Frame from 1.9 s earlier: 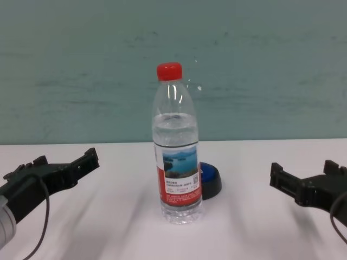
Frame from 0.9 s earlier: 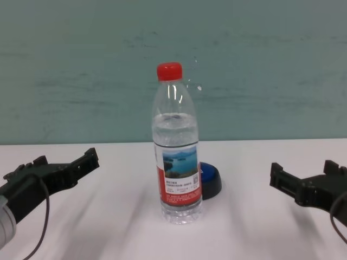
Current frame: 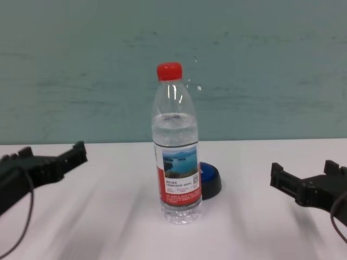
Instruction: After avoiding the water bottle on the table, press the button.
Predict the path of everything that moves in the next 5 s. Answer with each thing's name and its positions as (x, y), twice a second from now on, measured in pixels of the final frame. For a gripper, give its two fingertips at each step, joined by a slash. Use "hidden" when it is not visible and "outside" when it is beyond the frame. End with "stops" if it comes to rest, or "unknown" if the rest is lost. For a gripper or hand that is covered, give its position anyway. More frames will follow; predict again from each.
left black gripper: (26, 153)/(80, 151) (2, 149)/(54, 152) (9, 144)/(73, 152) (57, 159)/(117, 172) (88, 170)/(141, 191) (100, 165)/(151, 185) (112, 161)/(162, 180) (114, 159)/(163, 179) (110, 155)/(160, 176) (89, 143)/(141, 167) (72, 133)/(124, 160)

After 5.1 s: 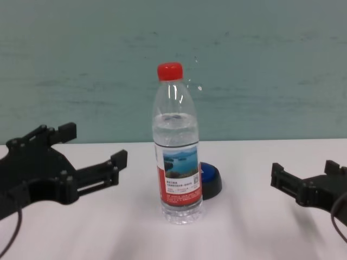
left black gripper: (69, 131)/(121, 159) (61, 117)/(107, 145) (61, 108)/(101, 132) (62, 107)/(100, 128) (73, 103)/(110, 124) (91, 103)/(126, 123) (104, 105)/(138, 122) (108, 109)/(142, 125) (112, 114)/(145, 128) (114, 119)/(147, 132) (115, 126)/(148, 138)

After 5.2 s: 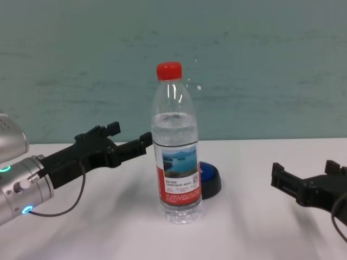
left black gripper: (115, 128)/(148, 139) (111, 136)/(143, 146) (112, 143)/(144, 154) (116, 142)/(147, 153) (118, 137)/(148, 149) (118, 137)/(149, 149) (121, 135)/(152, 145) (120, 134)/(151, 144) (106, 131)/(137, 142) (85, 136)/(119, 146) (74, 142)/(111, 154)

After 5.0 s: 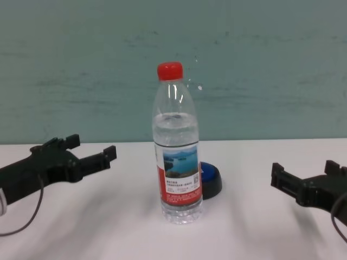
left black gripper: (74, 141)/(111, 153) (67, 152)/(106, 166) (54, 170)/(99, 183) (70, 177)/(119, 186) (112, 181)/(162, 192) (112, 178)/(164, 184) (99, 181)/(154, 184) (100, 183)/(155, 187) (85, 192)/(142, 201) (81, 190)/(136, 208) (86, 188)/(140, 208)

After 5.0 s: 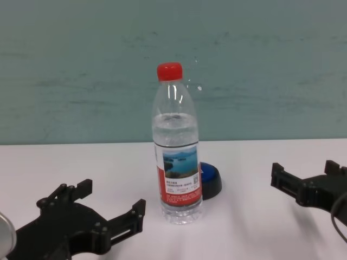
right black gripper: (276, 171)/(330, 167) (276, 171)/(330, 167) (276, 171)/(330, 167) (282, 140)/(336, 137) (274, 121)/(327, 114) (249, 127)/(299, 114) (243, 144)/(288, 128) (242, 163)/(282, 145) (252, 167)/(288, 149) (265, 165)/(297, 147) (281, 157)/(312, 140)

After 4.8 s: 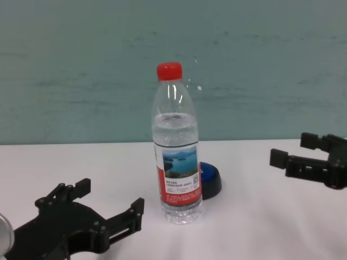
right black gripper: (275, 158)/(306, 141) (290, 155)/(320, 139) (291, 177)/(319, 158) (291, 189)/(318, 170) (292, 188)/(319, 169) (291, 186)/(317, 167) (284, 155)/(310, 142) (276, 141)/(300, 131) (267, 133)/(290, 123) (256, 129)/(279, 120) (245, 131)/(268, 122)

